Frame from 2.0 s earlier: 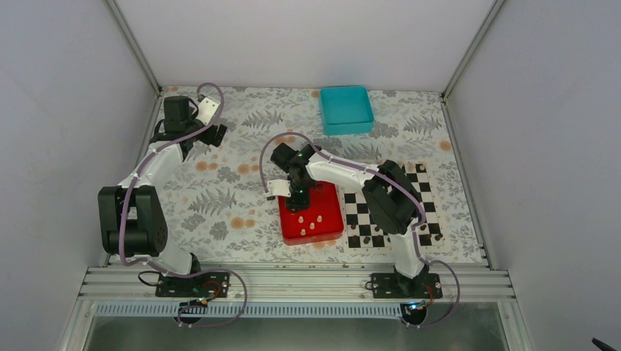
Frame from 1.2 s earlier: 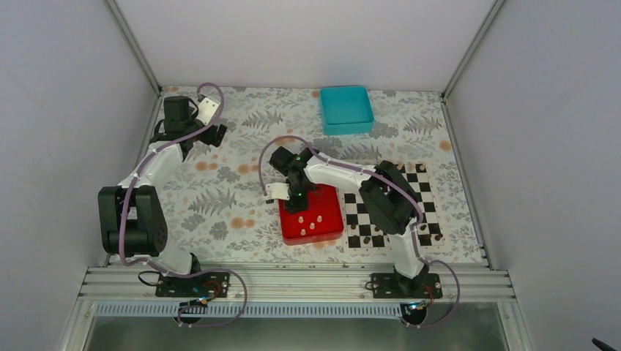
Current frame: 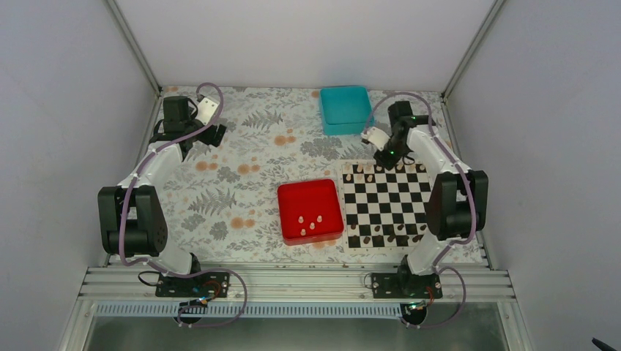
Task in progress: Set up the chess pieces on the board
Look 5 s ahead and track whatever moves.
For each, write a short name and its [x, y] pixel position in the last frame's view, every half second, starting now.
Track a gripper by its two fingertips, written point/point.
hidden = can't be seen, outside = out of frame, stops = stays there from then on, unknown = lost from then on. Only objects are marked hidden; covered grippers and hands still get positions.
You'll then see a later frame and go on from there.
robot's right gripper: [378, 164]/[380, 162] [380, 174]/[381, 172] [381, 176]/[382, 175] [379, 180]/[383, 176] [350, 171]/[354, 163] [303, 212]/[304, 202] [302, 222]/[302, 212] [300, 221]/[300, 217] [311, 197]/[311, 195] [382, 161]/[384, 160] [392, 174]/[393, 173]

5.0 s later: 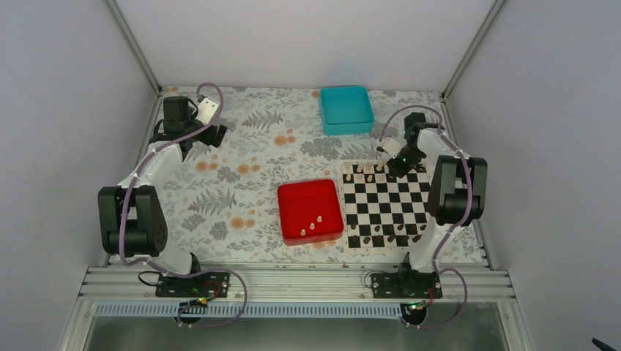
robot's right gripper: [392, 175]/[393, 173] [392, 177]/[394, 176] [389, 169]/[394, 164] [320, 198]/[322, 189] [310, 227]/[310, 217] [311, 232]/[311, 222] [311, 228]/[312, 225] [325, 189]/[326, 187] [396, 161]/[397, 159] [403, 177]/[404, 176] [403, 179]/[404, 177]

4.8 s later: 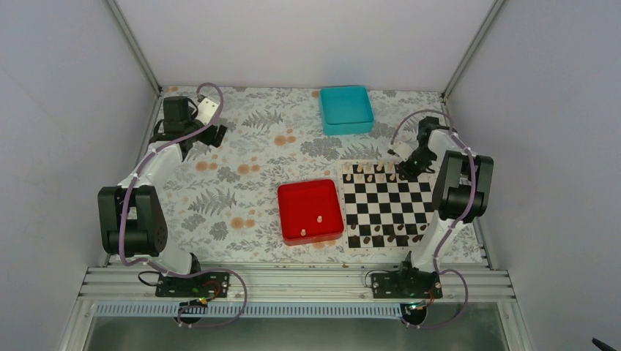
light wooden pawn: [319, 219] [319, 219] [319, 219] [319, 219] hidden hidden hidden hidden hidden [412, 176] [412, 176]
robot's right gripper: [402, 178]/[403, 177] [402, 179]/[405, 177] [383, 167]/[388, 161] [327, 200]/[329, 189] [320, 221]/[321, 210] [319, 222]/[319, 217] [330, 188]/[331, 186] [407, 157]/[409, 156] [412, 177]/[414, 175] stops

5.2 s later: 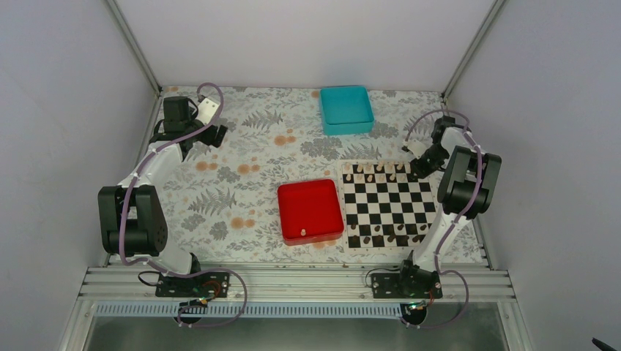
red square tray: [310, 211] [310, 211] [310, 211] [310, 211] [304, 210] [290, 205] [278, 204] stops
light wooden pawn: [303, 232] [303, 232] [303, 232] [303, 232] [301, 230] [295, 224] [290, 221] [289, 220] [289, 220] hidden hidden
robot's left gripper: [201, 114]/[226, 128] [208, 113]/[232, 128] [255, 100]/[266, 115] [274, 133]/[274, 133] [275, 141]/[275, 141] [268, 157]/[268, 157] [255, 171]/[255, 171] [251, 175]/[251, 176] [224, 138]/[241, 159] stops
robot's right gripper: [413, 177]/[416, 175] [403, 176]/[421, 162] [344, 209]/[346, 197] [346, 240]/[346, 237] [341, 237]/[341, 234] [330, 212]/[330, 210] [319, 192]/[319, 189] [309, 199]/[310, 185] [291, 218]/[291, 199] [290, 221]/[290, 205] [288, 220]/[288, 212]

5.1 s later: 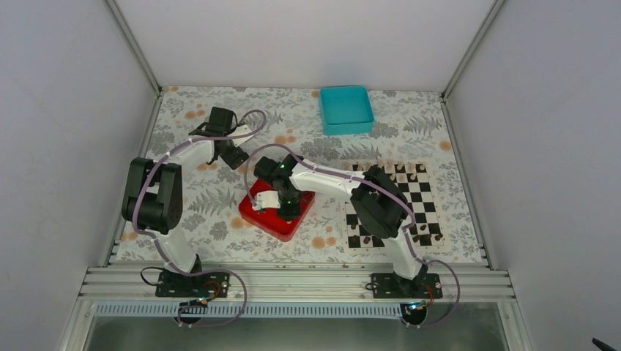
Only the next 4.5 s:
robot's left gripper: [224, 138]/[242, 158] [226, 139]/[244, 159] [227, 140]/[244, 160] [226, 139]/[244, 159] [227, 138]/[244, 158] [224, 141]/[241, 160] [224, 140]/[242, 160] [224, 141]/[242, 161] [225, 133]/[243, 153] [224, 116]/[244, 136]
robot's right gripper: [288, 220]/[288, 212] [288, 219]/[288, 215] [292, 199]/[292, 197] [372, 139]/[373, 137] [430, 173]/[431, 172] [425, 174]/[426, 173] [425, 174]/[427, 173] [423, 176]/[427, 174] [425, 150]/[450, 135] [290, 166]/[301, 136]

